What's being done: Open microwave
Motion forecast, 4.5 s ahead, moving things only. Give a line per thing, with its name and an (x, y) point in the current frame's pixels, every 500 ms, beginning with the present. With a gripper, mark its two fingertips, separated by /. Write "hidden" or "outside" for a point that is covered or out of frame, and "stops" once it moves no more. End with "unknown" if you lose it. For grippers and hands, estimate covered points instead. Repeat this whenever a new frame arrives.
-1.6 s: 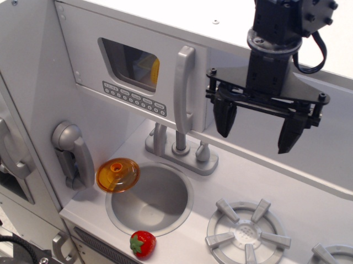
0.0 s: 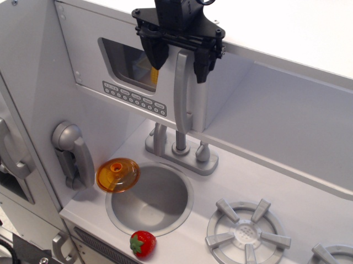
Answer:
white microwave door with handle: (135, 70) (133, 72) (122, 81) (117, 85) (117, 85) (117, 85) (113, 87) (100, 92) (74, 98) (48, 103)
black robot gripper: (157, 69)/(201, 82) (165, 83)/(187, 90) (127, 96)/(148, 106) (115, 118)/(152, 139) (162, 131)/(213, 158) (230, 117)/(281, 137) (183, 98)/(227, 115) (132, 85)/(170, 102) (110, 84)/(146, 101) (88, 83)/(123, 101)

